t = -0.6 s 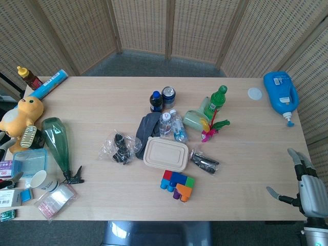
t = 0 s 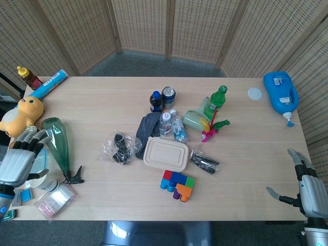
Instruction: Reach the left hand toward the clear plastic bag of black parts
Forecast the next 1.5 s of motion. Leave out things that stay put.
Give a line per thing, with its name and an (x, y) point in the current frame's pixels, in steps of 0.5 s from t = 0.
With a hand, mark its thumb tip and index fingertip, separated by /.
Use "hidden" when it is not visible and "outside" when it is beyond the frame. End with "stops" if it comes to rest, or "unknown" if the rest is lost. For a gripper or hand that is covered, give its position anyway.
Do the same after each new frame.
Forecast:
left robot hand: (48, 170)/(51, 137) (94, 157)/(108, 131) (118, 155)/(131, 137) (118, 158)/(132, 142)
right robot hand: (267, 187)/(289, 149) (272, 185)/(296, 148) (278, 183)/(304, 146) (280, 182)/(306, 146)

